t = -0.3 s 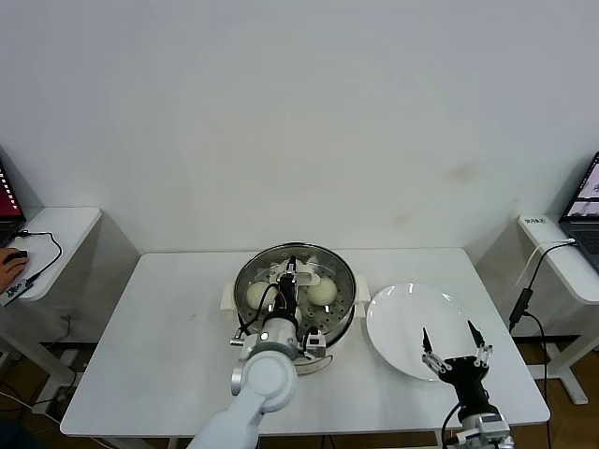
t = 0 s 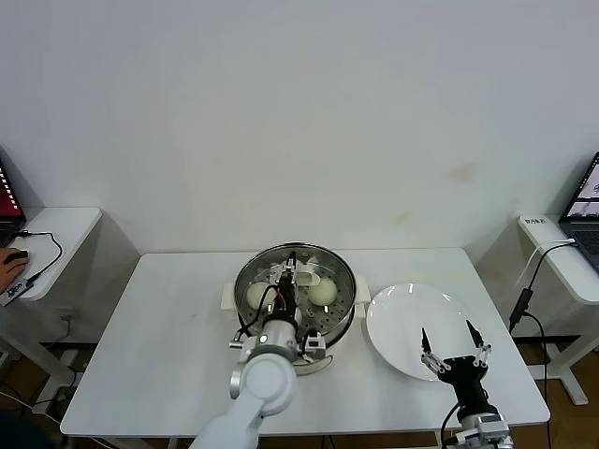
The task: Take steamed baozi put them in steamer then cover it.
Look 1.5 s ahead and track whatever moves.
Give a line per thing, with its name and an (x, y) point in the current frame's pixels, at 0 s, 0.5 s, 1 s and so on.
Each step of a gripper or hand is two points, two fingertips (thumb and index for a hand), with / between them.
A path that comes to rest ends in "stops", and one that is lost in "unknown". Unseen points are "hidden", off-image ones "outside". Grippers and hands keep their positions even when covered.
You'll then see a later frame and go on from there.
human hand: (27, 260)/(20, 250) (12, 255)/(7, 248) outside outside
robot's left gripper: (295, 252)/(296, 261) (285, 253)/(291, 279) (211, 289)/(245, 314) (147, 344)/(194, 348)
robot's right gripper: (467, 321)/(425, 326) (469, 323)/(427, 329) (467, 325)/(425, 332) (456, 342)/(415, 349)

